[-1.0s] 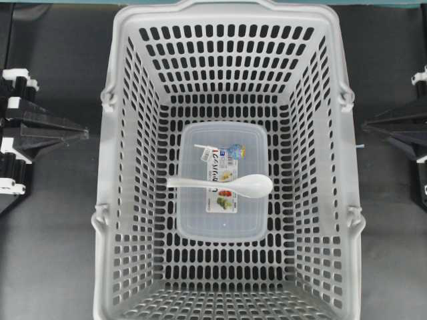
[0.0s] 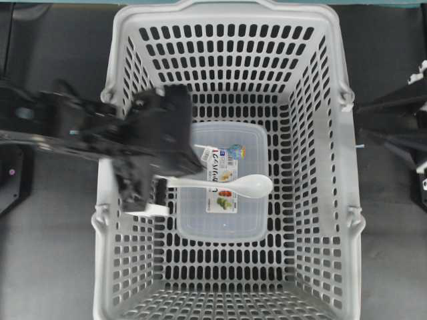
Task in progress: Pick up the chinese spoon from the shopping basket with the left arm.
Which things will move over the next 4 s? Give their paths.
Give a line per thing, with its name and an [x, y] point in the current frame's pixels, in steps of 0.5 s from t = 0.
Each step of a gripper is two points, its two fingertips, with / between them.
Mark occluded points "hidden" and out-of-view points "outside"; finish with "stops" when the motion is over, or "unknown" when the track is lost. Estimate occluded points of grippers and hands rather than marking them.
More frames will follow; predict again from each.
white chinese spoon: [222, 185] [222, 185] [222, 185] [222, 196] [230, 166] [227, 161] [230, 157] stops
robot's left gripper: [202, 165]/[202, 170] [219, 163]/[213, 211] [223, 172]/[217, 214] [221, 189]/[219, 199] [232, 161]/[232, 173] [225, 156]/[225, 168] [231, 154]/[231, 166] stops
robot's right gripper: [383, 133]/[380, 96] [383, 141]/[380, 88] stops

